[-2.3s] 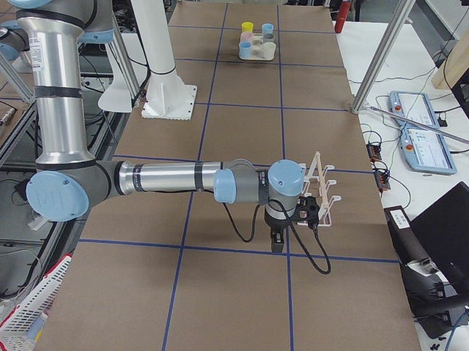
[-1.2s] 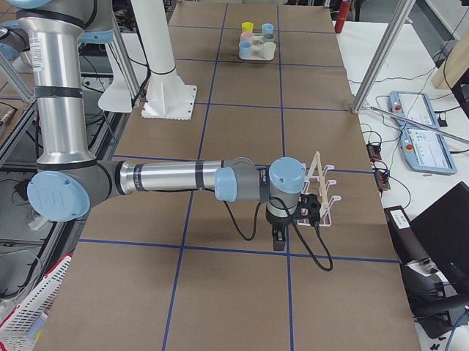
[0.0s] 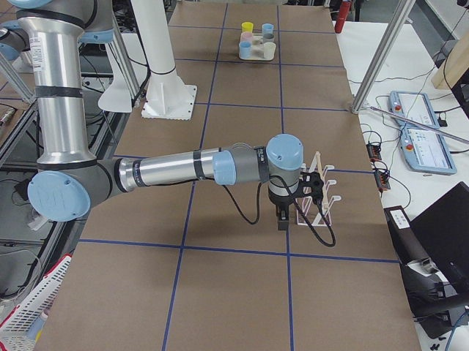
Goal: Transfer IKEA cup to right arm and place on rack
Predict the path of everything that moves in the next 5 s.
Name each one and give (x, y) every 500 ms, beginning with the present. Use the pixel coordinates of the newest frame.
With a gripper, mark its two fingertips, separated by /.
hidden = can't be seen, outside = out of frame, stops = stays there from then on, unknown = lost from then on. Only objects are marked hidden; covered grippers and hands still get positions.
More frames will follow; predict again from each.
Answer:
yellow cup: (247, 29) (247, 29) (247, 29) (247, 29) (247, 29) (247, 29) (247, 29) (248, 29) (249, 29) (253, 21) (258, 13)
robot's left gripper: outside (249, 1)/(251, 6) (248, 8)/(250, 13) (251, 12)/(252, 18) (250, 15)/(251, 21) (249, 18)/(250, 23) (249, 20)/(249, 25) (248, 23)/(248, 27) (249, 26)/(249, 27) (249, 23)/(249, 23) (251, 12)/(251, 13)
robot's right gripper: (280, 200)/(282, 226) (278, 192)/(279, 217) (276, 187)/(278, 212) stops

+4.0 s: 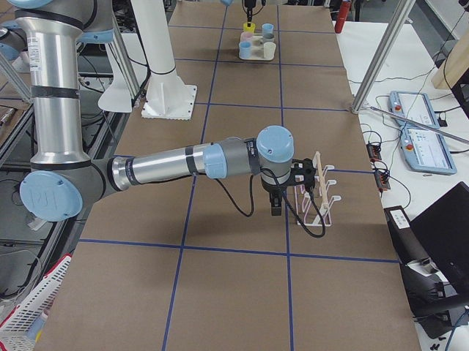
yellow cup: (249, 29) (253, 21) (258, 12) (262, 5) (268, 7) (273, 8) (278, 12) (281, 21) (284, 29) (278, 40) (275, 45)
robot's left gripper: (249, 26)/(249, 27) (249, 23)/(249, 23) (252, 12)/(252, 12) outside outside outside (276, 9)/(276, 9) (280, 20)/(280, 20) (282, 30)/(282, 29) (276, 42)/(276, 42) (270, 48)/(270, 48)
robot's right gripper: (274, 184)/(276, 210) (274, 184)/(276, 210) (274, 183)/(276, 209) (276, 180)/(278, 206) (278, 178)/(282, 203) (283, 174)/(289, 199) (296, 164)/(302, 189) (306, 154)/(308, 181) (311, 156)/(309, 184) (310, 141)/(305, 168) (304, 125)/(298, 151)

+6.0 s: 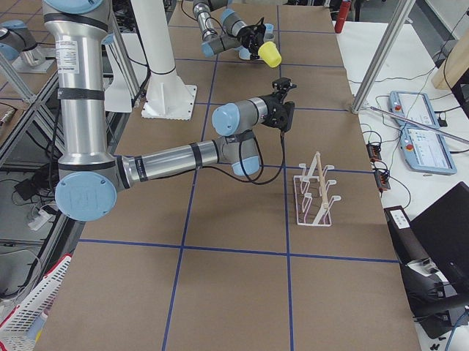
yellow cup: (270, 54) (267, 53) (265, 51) (265, 50) (271, 46) (277, 40) (282, 35) (286, 30) (285, 31) (284, 33) (283, 36)
robot's left gripper: (267, 59)/(267, 59) (265, 58)/(265, 58) (263, 58)/(263, 57) (262, 58)/(262, 57) (263, 55)/(263, 54) (275, 47)/(275, 47) (283, 41)/(283, 41) (283, 38)/(283, 37) (281, 38)/(282, 37) (280, 40)/(280, 39) (279, 42)/(279, 42)
robot's right gripper: (295, 87)/(290, 112) (291, 76)/(286, 100) (289, 68)/(284, 91) (285, 64)/(280, 86) (281, 55)/(276, 76) (281, 44)/(277, 65) (285, 31)/(280, 52) (283, 26)/(278, 48) stops

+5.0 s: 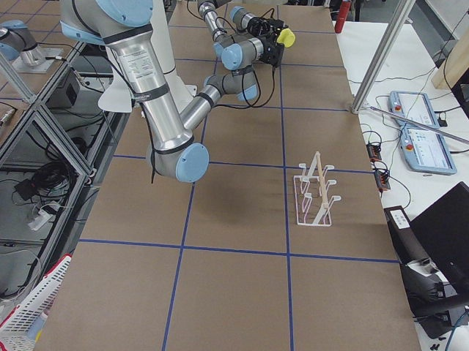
yellow cup: (283, 36) (282, 37) (282, 38) (281, 39) (281, 40) (281, 40) (280, 40) (281, 41) (287, 43) (294, 46) (303, 52)
robot's left gripper: (279, 42)/(279, 42) (278, 44)/(278, 43) (277, 45)/(277, 44) (277, 45)/(277, 44) (276, 45)/(276, 45) (276, 46)/(276, 46) (276, 47)/(276, 46) (275, 49)/(276, 45) (271, 54)/(277, 37) stops
robot's right gripper: (287, 27)/(282, 48) (287, 28)/(282, 50) (288, 29)/(283, 50) (289, 30)/(284, 51) (289, 31)/(284, 52) (289, 31)/(284, 52) (289, 31)/(284, 52) (289, 35)/(285, 49) (288, 34)/(285, 49) (295, 33)/(292, 49) (310, 42)/(309, 58)

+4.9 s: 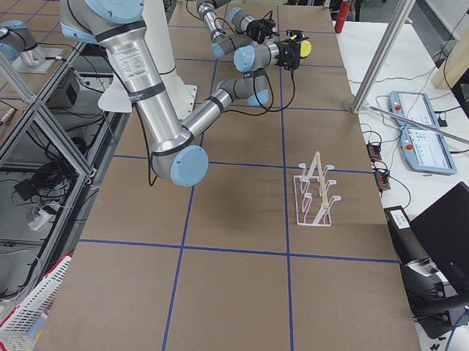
yellow cup: (299, 48) (316, 66) (333, 84) (345, 112) (348, 141) (349, 167) (352, 186) (351, 187) (349, 188) stops
robot's left gripper: (273, 55)/(278, 36) (277, 54)/(279, 37) (280, 41)/(282, 30) (292, 30)/(295, 24) (296, 27)/(298, 26) (295, 28)/(298, 28) stops
robot's right gripper: (307, 39)/(305, 55) (321, 56)/(320, 72) (340, 76)/(340, 91) (354, 104)/(355, 118) (360, 133)/(360, 147) (361, 161)/(360, 175) (363, 180)/(362, 194) (360, 181)/(360, 194) (358, 180)/(358, 193) stops

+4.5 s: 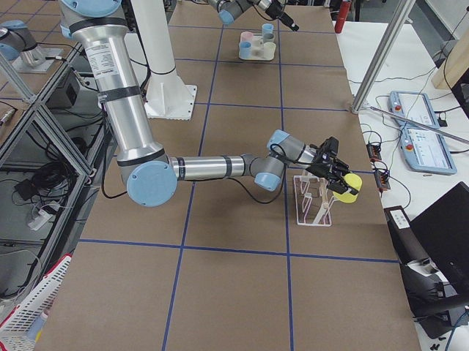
yellow cup: (347, 188) (346, 189) (344, 190) (342, 192) (337, 198) (334, 202) stops
robot's left gripper: (295, 29)/(298, 30) (295, 29)/(298, 30) (295, 29)/(298, 30) (295, 30)/(298, 30) (295, 30)/(298, 30) (295, 30)/(298, 30) (297, 26)/(300, 26) (301, 15)/(304, 16) (299, 5)/(301, 7) (285, 4)/(287, 9) (266, 8)/(268, 13)
robot's right gripper: (357, 181)/(357, 193) (356, 183)/(356, 195) (354, 184)/(354, 195) (353, 185)/(352, 197) (351, 185)/(350, 199) (350, 182)/(349, 199) (351, 172)/(352, 190) (351, 156)/(352, 174) (333, 139)/(334, 159) (318, 117)/(317, 140) (308, 100)/(307, 124)

